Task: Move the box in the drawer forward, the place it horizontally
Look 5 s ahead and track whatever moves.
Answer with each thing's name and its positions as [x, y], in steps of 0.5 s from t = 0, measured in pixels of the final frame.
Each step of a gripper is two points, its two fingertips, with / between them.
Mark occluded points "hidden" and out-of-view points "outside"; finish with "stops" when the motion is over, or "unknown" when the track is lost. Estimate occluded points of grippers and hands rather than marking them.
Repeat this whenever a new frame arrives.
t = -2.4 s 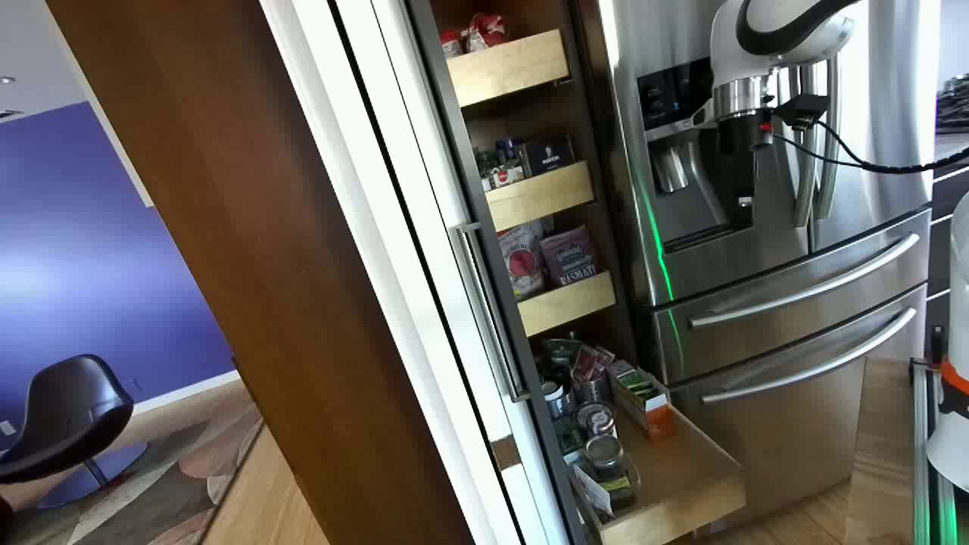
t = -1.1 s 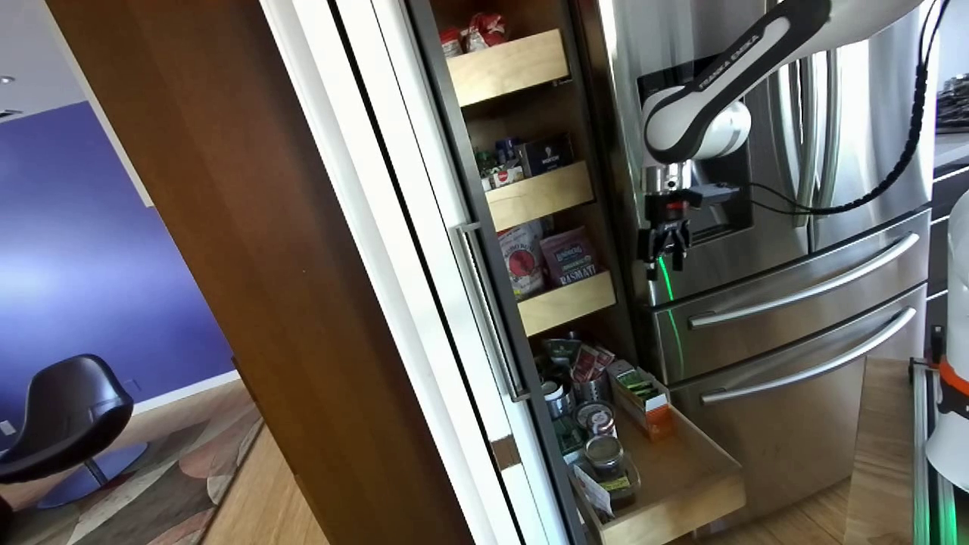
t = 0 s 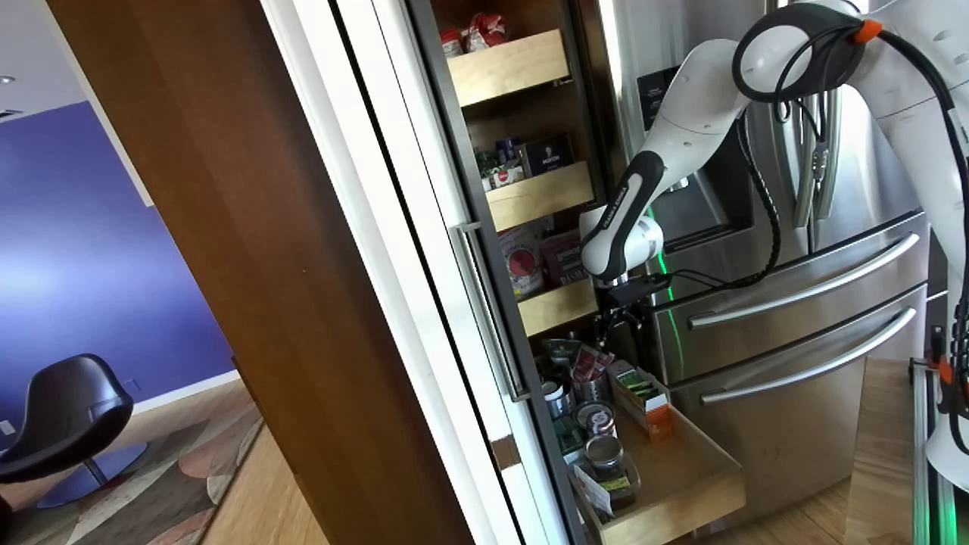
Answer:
orange box of tea packets: [642, 401] [642, 401] [642, 401] [642, 401] [642, 401] [642, 401] [642, 402] [642, 404] [646, 409] [656, 423] [665, 431]
gripper: [635, 338]/[608, 352] [632, 339]/[605, 352] [643, 365]/[614, 380] [647, 373]/[618, 387] [638, 374]/[613, 386] [629, 386]/[618, 391] [626, 392]/[621, 395] [624, 394]/[624, 394] [626, 396]/[625, 396] [640, 408]/[640, 408] [656, 417]/[656, 417]

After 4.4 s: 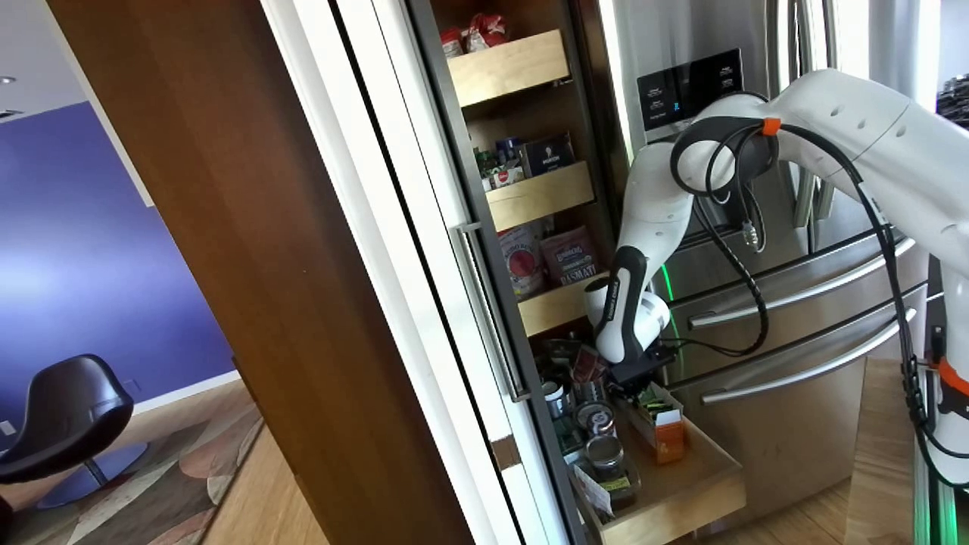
orange box of tea packets: [654, 421] [663, 430] [672, 438] [679, 445] [677, 447] stops
gripper: [636, 404]/[636, 405] [656, 417]/[656, 417] [656, 417]/[655, 417] [664, 418]/[664, 418] [661, 417]/[660, 418] [664, 421]/[664, 421] [664, 422]/[664, 422] [668, 423]/[668, 423] [672, 430]/[672, 431] [674, 432]/[674, 432] [667, 428]/[664, 433]

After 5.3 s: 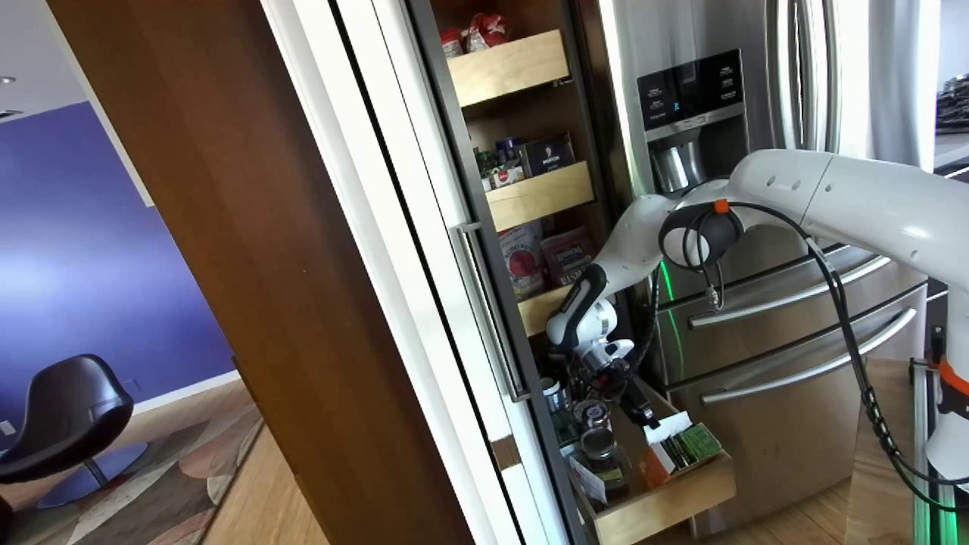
gripper: [659, 426]/[655, 433] [648, 415]/[637, 420] [659, 416]/[636, 421] [661, 405]/[630, 409] [697, 380]/[662, 393] [690, 382]/[654, 393] [672, 407]/[636, 406] [669, 409]/[633, 406] [668, 424]/[631, 419] [669, 435]/[639, 429] [658, 437]/[649, 435]

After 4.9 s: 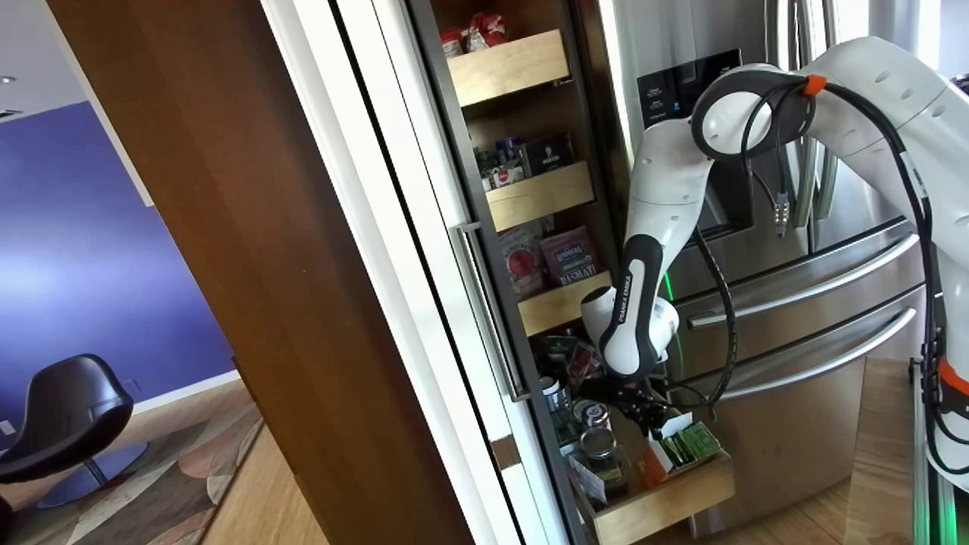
orange box of tea packets: [678, 453] [687, 452] [695, 451] [699, 426] [696, 439] [693, 454] [693, 455] [680, 464] stops
light wooden drawer: [633, 442] [634, 444] [636, 447] [637, 448] [637, 448] [638, 448] [641, 452] stops
gripper: [659, 437]/[648, 434] [658, 438]/[657, 438] [681, 434]/[681, 434] [682, 407]/[682, 407] [669, 409]/[668, 409] [671, 433]/[670, 434] [679, 424]/[678, 426] [675, 426]/[675, 426] [663, 426]/[658, 429] [654, 449]/[639, 441] [679, 472]/[660, 468]

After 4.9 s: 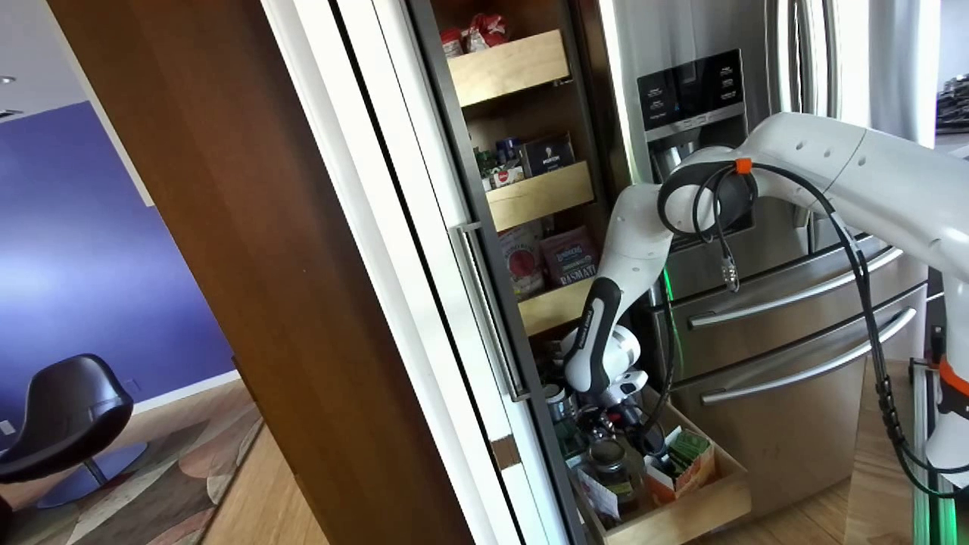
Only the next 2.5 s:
orange box of tea packets: [678, 466] [696, 480] [715, 496] [732, 513] stops
light wooden drawer: [644, 456] [651, 466] [664, 481] [677, 497] stops
gripper: [672, 468]/[654, 461] [697, 471]/[676, 474] [704, 463]/[685, 466] [721, 444]/[690, 440] [756, 406]/[712, 405] [781, 341]/[731, 354]

